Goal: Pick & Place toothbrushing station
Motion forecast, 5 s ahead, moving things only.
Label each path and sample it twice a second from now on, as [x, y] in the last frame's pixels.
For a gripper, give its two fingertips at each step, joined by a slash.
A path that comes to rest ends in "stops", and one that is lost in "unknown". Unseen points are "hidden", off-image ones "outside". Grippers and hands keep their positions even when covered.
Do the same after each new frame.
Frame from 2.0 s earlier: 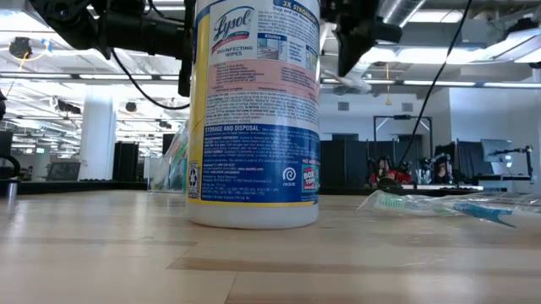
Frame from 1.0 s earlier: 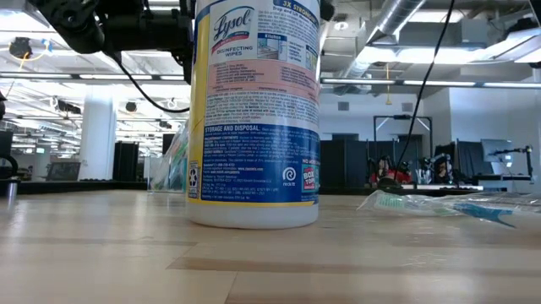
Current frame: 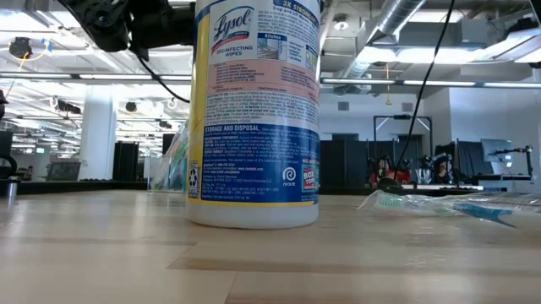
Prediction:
robot's left gripper: [256, 23]/[253, 6] [258, 18]/[256, 7] [257, 14]/[257, 13] [254, 25]/[254, 24] [253, 40]/[253, 39] [229, 58]/[230, 57] [226, 88]/[227, 87] [227, 107]/[228, 106] [224, 101]/[225, 100] [228, 110]/[229, 109] [231, 115]/[232, 114]
robot's right gripper: [260, 17]/[260, 17] [261, 18]/[261, 18] [260, 17]/[260, 17] [273, 6]/[272, 1] [297, 23]/[297, 21] [297, 28]/[298, 27] [291, 27]/[293, 27] [291, 26]/[292, 27] stops

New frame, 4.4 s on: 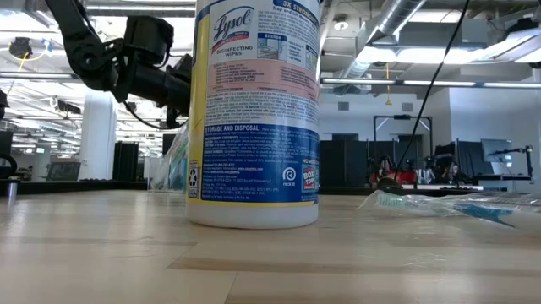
robot's left gripper: [227, 112]/[228, 111] [231, 115]/[232, 114] [230, 117]/[234, 115] [229, 117]/[235, 114] [229, 118]/[233, 116] [226, 132]/[227, 131] [224, 134]/[229, 132] [222, 111]/[228, 107] [226, 93]/[231, 88] [229, 88]/[233, 83] [231, 86]/[235, 81]
robot's right gripper: [288, 24]/[289, 24] [288, 24]/[289, 24] [286, 23]/[288, 23] [286, 23]/[288, 23] [286, 23]/[288, 23] [286, 22]/[287, 23] [284, 21]/[286, 22] [297, 30]/[297, 32] [335, 54]/[334, 59] [381, 93]/[382, 102] [410, 141]/[419, 147]

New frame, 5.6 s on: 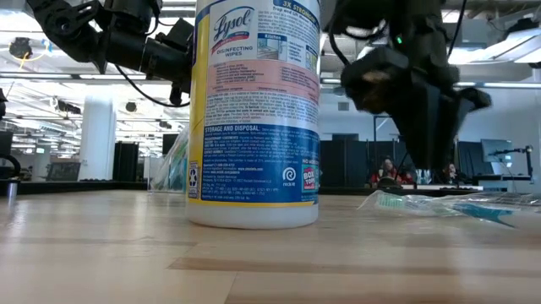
wrapped blue toothbrush: [484, 210] [484, 210] [484, 211] [482, 211] [475, 203] [445, 155] [340, 122] [296, 95] hidden hidden hidden
robot's left gripper: [231, 86]/[235, 81] [231, 87]/[235, 81] [231, 87]/[235, 81] [231, 87]/[235, 81] [231, 87]/[235, 81] [231, 87]/[235, 81] [235, 84]/[238, 77] [240, 73]/[242, 63] [241, 56]/[242, 45] [248, 46]/[249, 35] [259, 49]/[260, 38]
robot's right gripper: [420, 165]/[433, 167] [415, 189]/[429, 192] [427, 189]/[441, 189] [423, 206]/[436, 205] [429, 201]/[430, 201] [388, 153]/[388, 153] [317, 109]/[317, 109] [284, 74]/[284, 74] [270, 43]/[270, 43] [267, 38]/[267, 38] [267, 37]/[267, 37]

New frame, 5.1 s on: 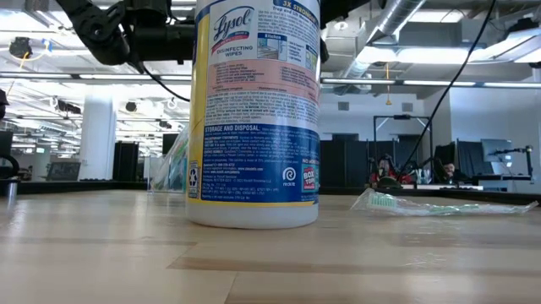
robot's left gripper: [259, 48]/[260, 37] [269, 51]/[270, 41] [270, 45]/[270, 44] [257, 48]/[257, 47] [236, 62]/[236, 62] [222, 88]/[222, 87] [216, 94]/[216, 93] [211, 101]/[212, 100] [218, 122]/[219, 122] [218, 136]/[220, 136] [218, 126]/[222, 124]
robot's right gripper: [266, 35]/[266, 35] [265, 34]/[265, 34] [266, 37]/[266, 37] [270, 32]/[272, 36] [269, 30]/[273, 39] [270, 32]/[273, 40] [270, 32]/[273, 40] [270, 32]/[273, 40] [270, 32]/[273, 40] [270, 32]/[273, 40] [277, 43]/[280, 50]

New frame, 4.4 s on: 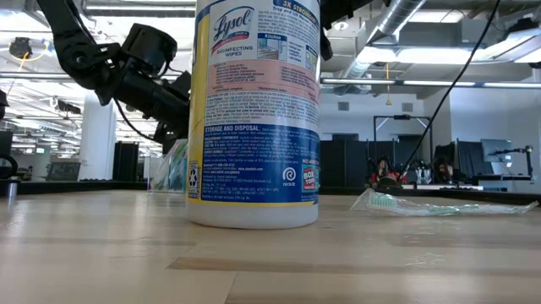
Lysol wipes canister: [255, 105] [255, 105] [255, 105] [255, 105] [255, 105] [255, 105] [245, 104] stops
robot's left gripper: [218, 136]/[220, 136] [218, 131]/[222, 129] [222, 103]/[226, 98] [223, 85]/[226, 80] [226, 80]/[228, 74] stops
robot's right gripper: [270, 32]/[273, 40] [274, 38]/[277, 46] [312, 75]/[313, 81] [367, 95]/[365, 101] [395, 117]/[389, 123] [401, 152]/[393, 156] [411, 187]/[403, 189] [400, 191]/[393, 190] [427, 209]/[412, 206] [412, 211]/[400, 208] [410, 208]/[410, 208]

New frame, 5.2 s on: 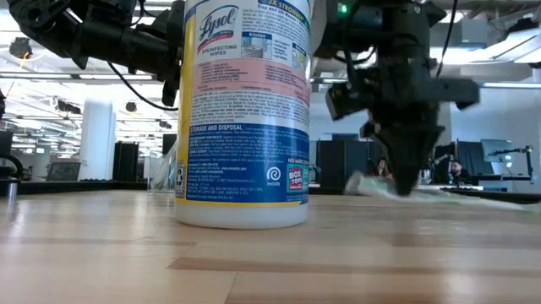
wrapped green toothbrush: [440, 196] [387, 148] [320, 105] hidden hidden hidden hidden hidden hidden hidden hidden
robot's left gripper: [226, 79]/[228, 72] [226, 79]/[229, 72] [227, 73]/[230, 65] [228, 65]/[230, 58] [230, 53]/[231, 45] [244, 44]/[245, 34] [255, 45]/[258, 30] [265, 40]/[266, 30] [266, 37]/[266, 36] [264, 50]/[264, 49] [243, 58]/[243, 57]
robot's right gripper: [402, 194]/[402, 194] [350, 131]/[350, 131] [298, 82]/[298, 82] [266, 40]/[266, 40] [260, 25]/[260, 25] [260, 26]/[260, 26] [261, 28]/[261, 28] [261, 29]/[261, 29] [262, 30]/[262, 30] [263, 33]/[264, 37] [263, 32]/[266, 43]

